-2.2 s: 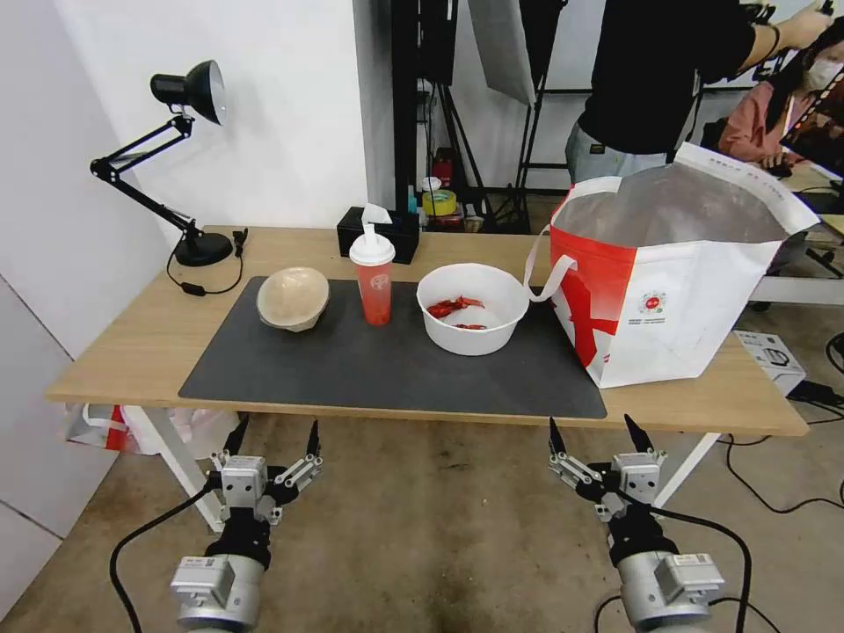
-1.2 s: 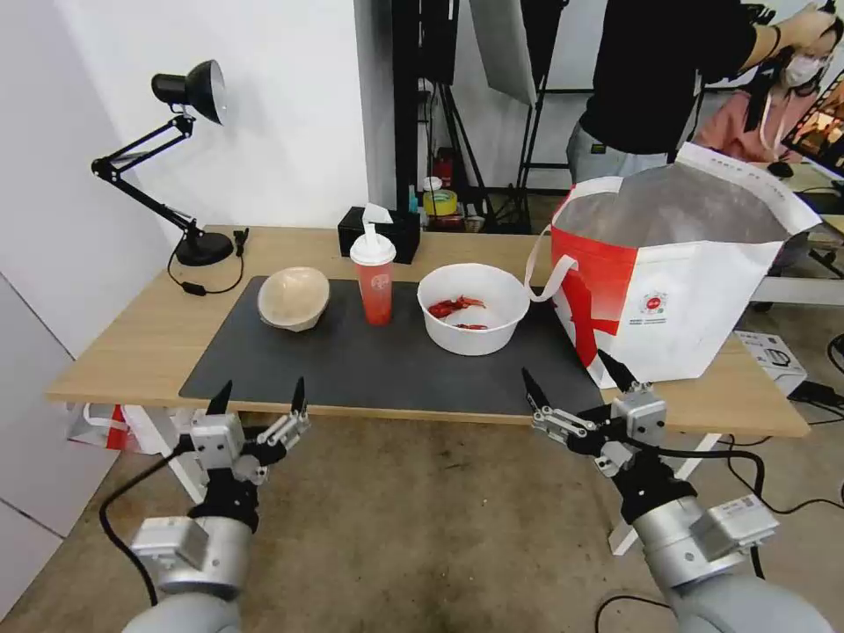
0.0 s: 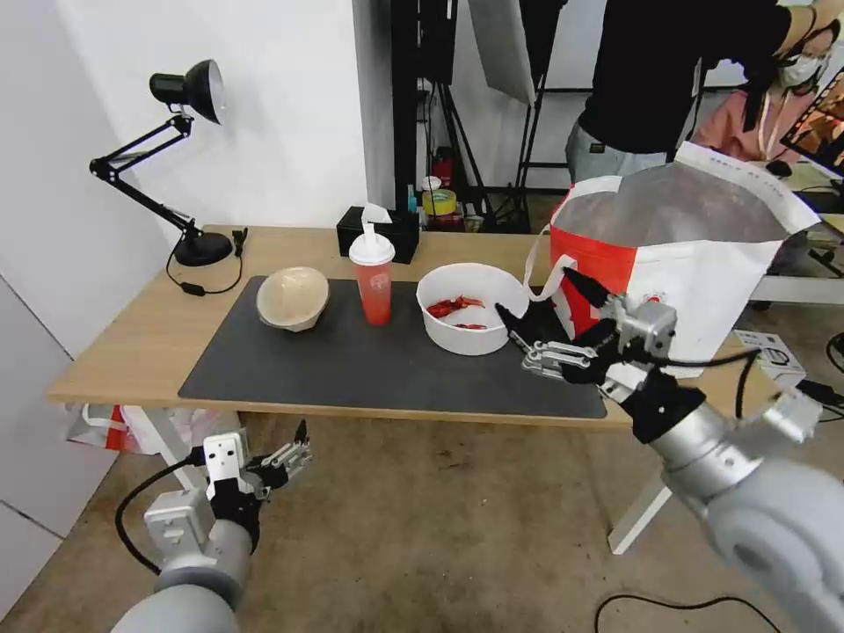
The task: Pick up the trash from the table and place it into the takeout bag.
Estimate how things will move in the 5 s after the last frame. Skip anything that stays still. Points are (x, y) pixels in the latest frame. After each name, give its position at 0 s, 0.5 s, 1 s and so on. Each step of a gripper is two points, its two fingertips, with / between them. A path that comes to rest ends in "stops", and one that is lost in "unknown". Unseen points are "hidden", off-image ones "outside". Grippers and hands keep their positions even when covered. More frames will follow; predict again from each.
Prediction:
robot's left gripper: (234, 435)/(304, 423) (227, 433)/(298, 418) (227, 422)/(298, 405) (226, 416)/(297, 399) (227, 412)/(297, 393) (222, 404)/(294, 386) (221, 401)/(294, 383) (219, 393)/(292, 377) stops
robot's right gripper: (562, 272)/(499, 308) (530, 230)/(481, 246) (532, 206)/(477, 217) (510, 204)/(453, 216) (499, 233)/(442, 243) (491, 241)/(439, 263) (486, 246)/(437, 272) (474, 270)/(430, 301) (476, 289)/(435, 326) (477, 293)/(438, 330) (478, 287)/(440, 320)

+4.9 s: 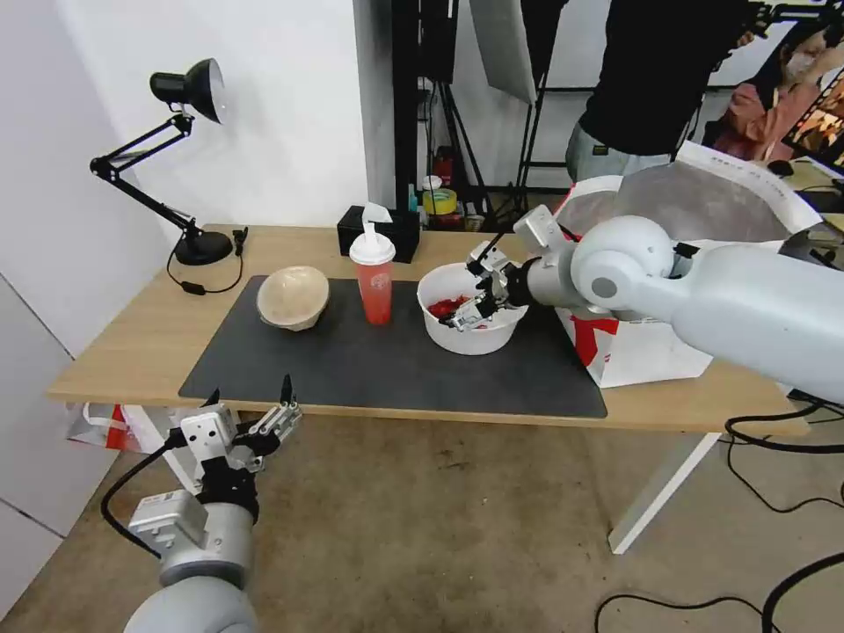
robot's right gripper: (479, 287)/(442, 321) (466, 289)/(429, 321) (453, 291)/(417, 323) (447, 297)/(411, 329) (447, 298)/(412, 330) (450, 310)/(416, 342) (460, 312)/(427, 345) (479, 312)/(447, 345) (480, 315)/(447, 346) (483, 314)/(450, 345) (477, 319)/(448, 345)

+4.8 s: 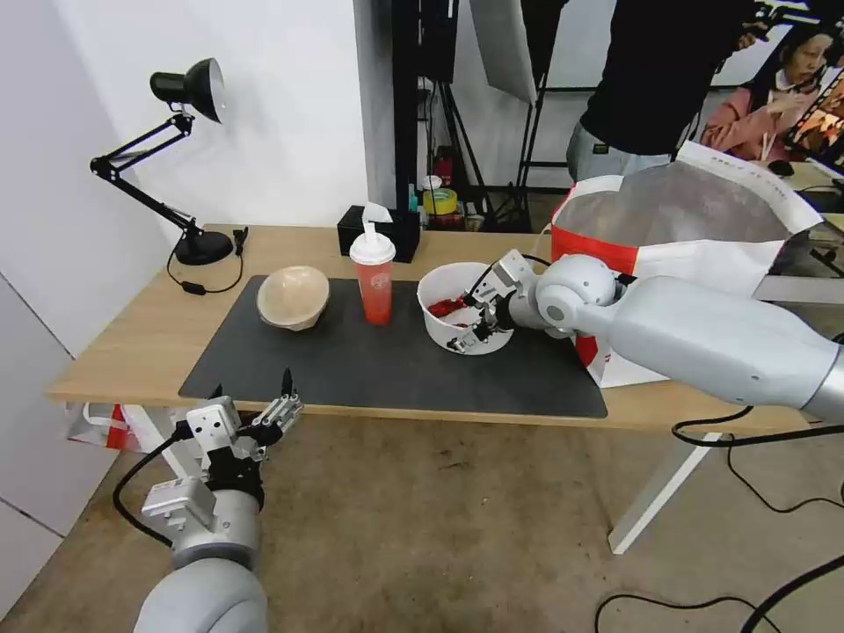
white takeout bowl with crayfish: (472, 309) (472, 309) (485, 303) (480, 272) (474, 240) (470, 206) (467, 167) (464, 128) (495, 132) (525, 136) (577, 151)
robot's right gripper: (482, 316)/(449, 346) (468, 326)/(450, 343) (457, 338)/(457, 338) (448, 335)/(447, 335) (430, 286)/(430, 286) (420, 219)/(420, 219) (413, 183)/(413, 183) (411, 148)/(410, 148) (422, 138)/(422, 138) (476, 159)/(476, 160) (547, 163)/(547, 163)

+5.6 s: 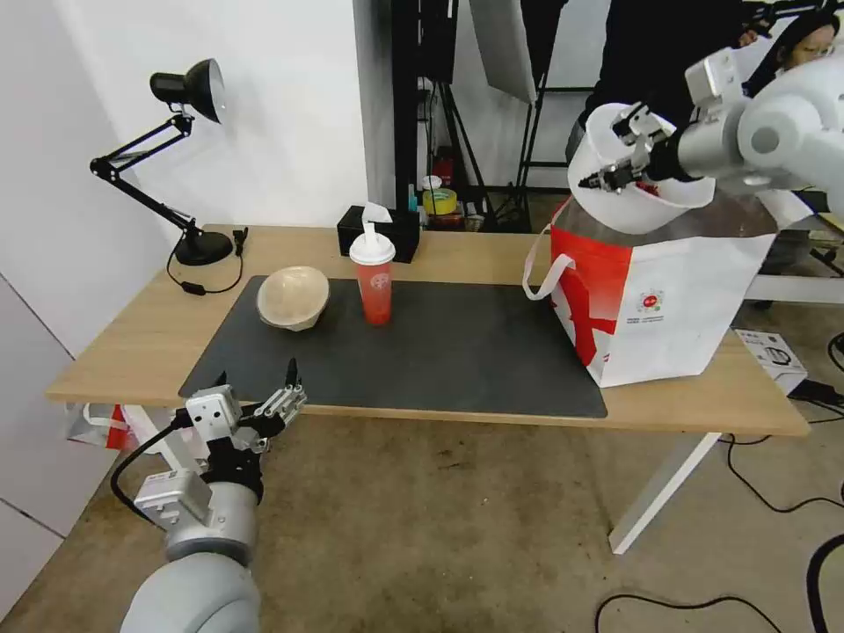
white takeout bowl with crayfish: (640, 169) (637, 202) (628, 211) (605, 240) (599, 246) stops
robot's left gripper: (223, 379)/(294, 362) (221, 380)/(293, 363) (222, 382)/(293, 364) (224, 384)/(295, 366) (223, 385)/(295, 367) (222, 388)/(294, 369) (222, 385)/(294, 368) (218, 384)/(292, 367) (216, 384)/(289, 365) (216, 390)/(288, 371) (215, 403)/(288, 384)
robot's right gripper: (583, 184)/(583, 185) (582, 212)/(582, 212) (574, 218)/(574, 218) (582, 203)/(561, 210) (603, 207)/(558, 225) (615, 198)/(567, 216) (630, 143)/(577, 160) (664, 100)/(590, 128) (684, 119)/(588, 137) (639, 263)/(553, 273) (626, 332)/(545, 339)

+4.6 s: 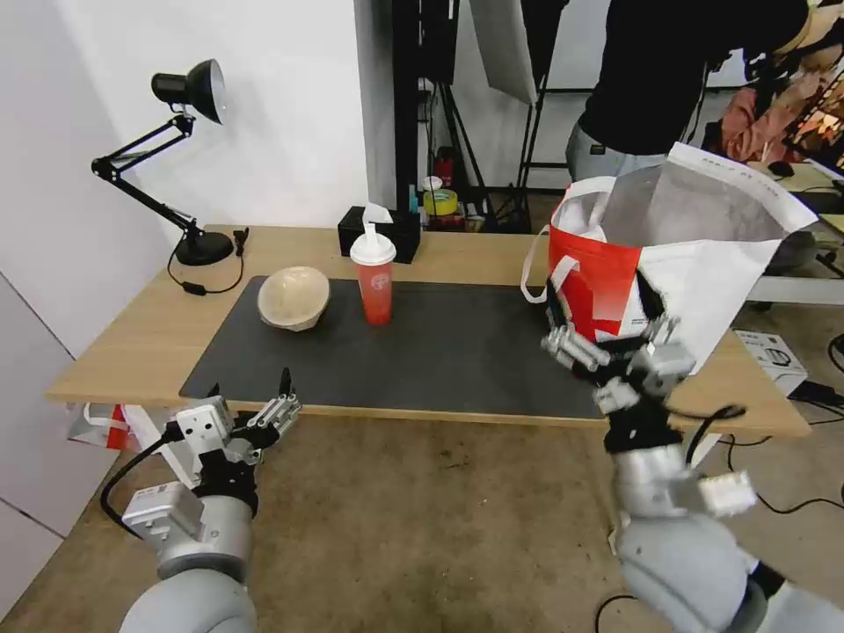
robot's left gripper: (215, 391)/(287, 371) (214, 405)/(287, 386) (213, 406)/(287, 387) (214, 407)/(288, 388) (216, 408)/(289, 389) (216, 407)/(289, 389) (212, 404)/(286, 385) (212, 409)/(285, 388) (208, 412)/(281, 392) stops
robot's right gripper: (633, 282)/(548, 292) (630, 340)/(548, 346) (622, 395)/(545, 395) (614, 427)/(539, 427) (615, 430)/(541, 429) (613, 424)/(539, 424) (526, 360)/(466, 386) (481, 353)/(427, 379) (474, 335)/(419, 354) (462, 311)/(409, 326) (445, 300)/(394, 314)

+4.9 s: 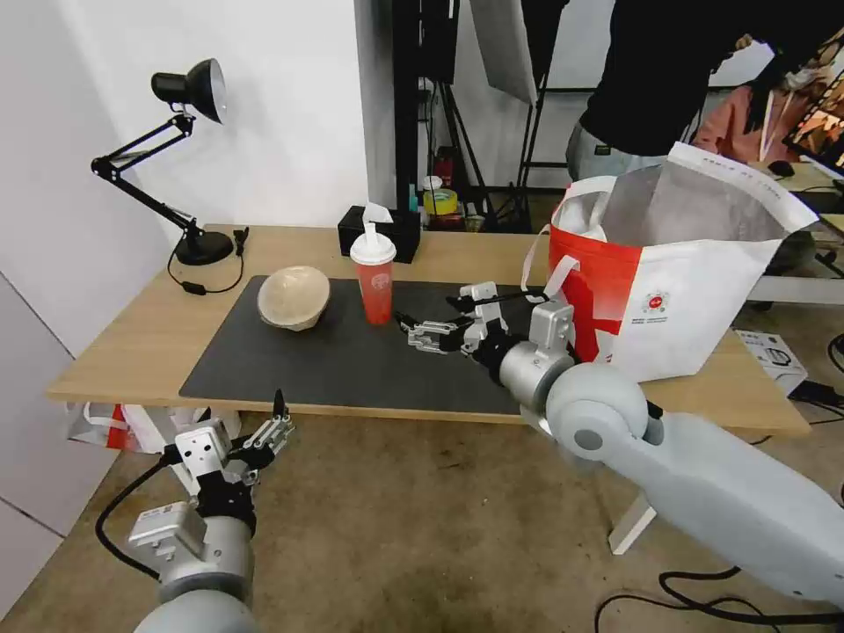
robot's right gripper: (448, 300)/(395, 315) (418, 302)/(365, 319) (419, 300)/(366, 315) (426, 286)/(375, 298) (417, 277)/(367, 288) (417, 278)/(369, 288) (405, 274)/(358, 282) (395, 275)/(349, 283) (395, 272)/(350, 280) (384, 272)/(342, 279) (378, 280)/(361, 283)

